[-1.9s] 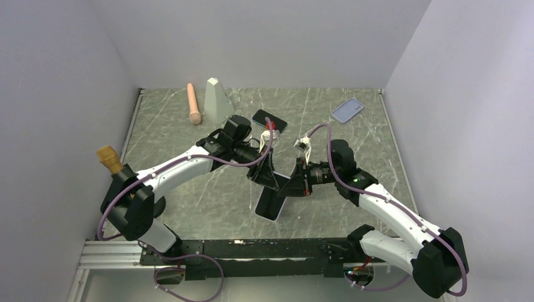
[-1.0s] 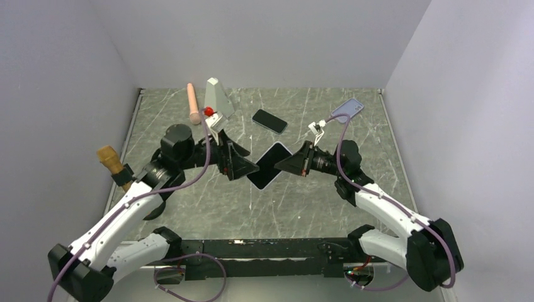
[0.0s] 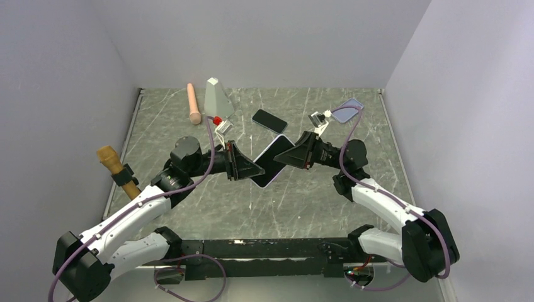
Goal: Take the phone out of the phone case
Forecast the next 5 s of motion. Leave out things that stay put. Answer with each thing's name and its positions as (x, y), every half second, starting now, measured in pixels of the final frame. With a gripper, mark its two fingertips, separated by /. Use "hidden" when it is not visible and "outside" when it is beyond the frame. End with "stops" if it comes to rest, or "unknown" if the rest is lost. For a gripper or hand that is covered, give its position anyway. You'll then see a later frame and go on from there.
black smartphone: (272, 161) (271, 162) (271, 165) (268, 170) (261, 178) (262, 173) (269, 153) (268, 145) (267, 142) stops
lavender phone case: (272, 161) (271, 162) (271, 165) (268, 170) (261, 178) (262, 173) (269, 153) (268, 145) (267, 142) stops
robot's left gripper: (264, 169)/(264, 170) (256, 168)/(262, 175) (252, 177)/(253, 183) (252, 189)/(251, 191) (246, 199)/(243, 203) (249, 195)/(247, 198) (243, 166)/(249, 176) (254, 170)/(258, 178) (261, 165)/(262, 168) stops
robot's right gripper: (274, 157)/(273, 156) (272, 157)/(272, 156) (273, 158)/(273, 157) (270, 166)/(269, 165) (264, 175)/(262, 174) (262, 169)/(260, 168) (268, 141)/(267, 141) (268, 130)/(268, 130) (264, 132)/(263, 132) stops

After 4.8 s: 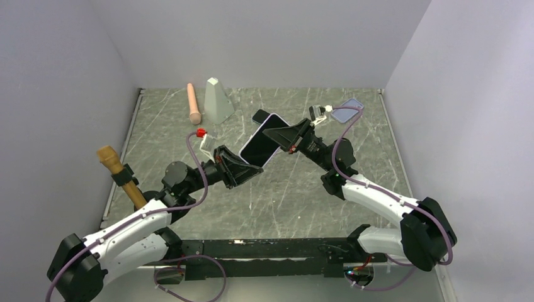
robot's left gripper: (261, 165)/(262, 167) (260, 159)/(261, 163) (256, 157)/(257, 160) (256, 155)/(258, 162) (246, 163)/(248, 175) (247, 161)/(248, 169) (247, 161)/(249, 169) (246, 162)/(248, 171) (246, 160)/(248, 169) (248, 159)/(251, 166) (260, 165)/(261, 167)
robot's right gripper: (263, 130)/(263, 131) (261, 126)/(260, 128) (263, 123)/(261, 125) (266, 123)/(264, 125) (263, 130)/(262, 131) (262, 135)/(261, 136) (263, 133)/(263, 134) (265, 130)/(264, 131) (265, 131)/(264, 132) (266, 131)/(266, 132) (254, 138)/(253, 139)

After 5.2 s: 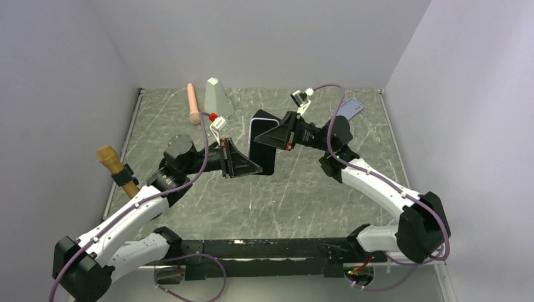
black smartphone: (263, 146) (250, 136) (248, 133) (250, 134) (251, 141) (250, 156) (247, 157) (246, 159) (253, 164) (279, 162) (297, 148)
lavender phone case: (263, 146) (250, 136) (248, 133) (250, 133) (255, 132) (297, 110) (325, 115) (348, 120) (359, 123) stops
robot's left gripper: (262, 167)/(262, 168) (254, 155)/(254, 154) (252, 154)/(253, 153) (256, 153)/(257, 153) (257, 163)/(258, 163) (252, 176)/(253, 176) (243, 182)/(244, 182) (244, 182)/(244, 182) (254, 182)/(255, 182) (282, 182)/(283, 181) (313, 153)/(313, 152)
robot's right gripper: (254, 139)/(254, 139) (266, 154)/(267, 153) (264, 156)/(265, 156) (259, 158)/(259, 158) (251, 155)/(251, 155) (289, 128)/(289, 129) (352, 137)/(353, 139) (351, 132)/(351, 133) (354, 123)/(362, 141) (359, 121)/(373, 139) (367, 112)/(384, 128)

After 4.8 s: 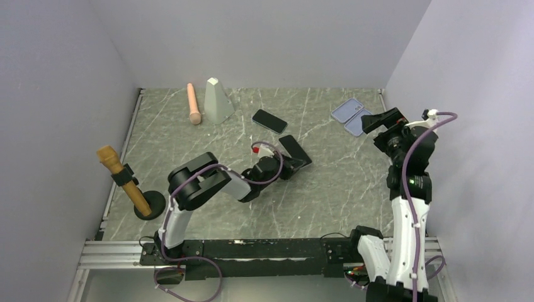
black smartphone: (295, 151) (301, 141) (302, 137) (303, 137) (304, 138) (305, 139) (305, 143) stops
robot's left gripper: (304, 163)/(305, 162) (317, 147)/(317, 146) (315, 139)/(315, 138) (317, 139)/(317, 138) (318, 142)/(318, 136) (321, 147)/(321, 131) (321, 156)/(326, 138) (322, 152)/(328, 132) (321, 161)/(327, 140) (305, 156)/(318, 137) (251, 124)/(275, 115)

